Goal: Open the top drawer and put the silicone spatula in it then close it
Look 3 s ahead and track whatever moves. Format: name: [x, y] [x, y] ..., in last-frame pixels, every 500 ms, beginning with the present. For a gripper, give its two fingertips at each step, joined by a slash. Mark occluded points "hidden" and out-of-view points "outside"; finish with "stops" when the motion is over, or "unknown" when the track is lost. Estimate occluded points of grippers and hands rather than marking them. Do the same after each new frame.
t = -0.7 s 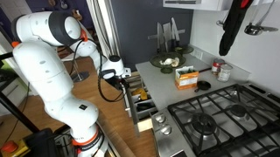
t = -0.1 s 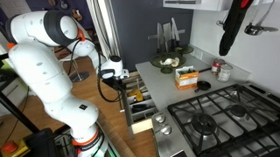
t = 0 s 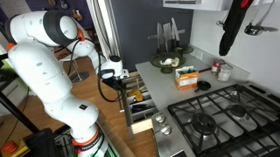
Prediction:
grey cutlery drawer: [140, 101] [137, 102] [137, 102] [143, 100] [153, 98] [155, 97] [155, 97]
gripper: [122, 90]/[114, 86] [117, 91]/[108, 87] [114, 94]/[105, 90] [122, 93]/[114, 90] [135, 90]/[127, 88] [136, 83]/[129, 81] [131, 83]/[124, 80]

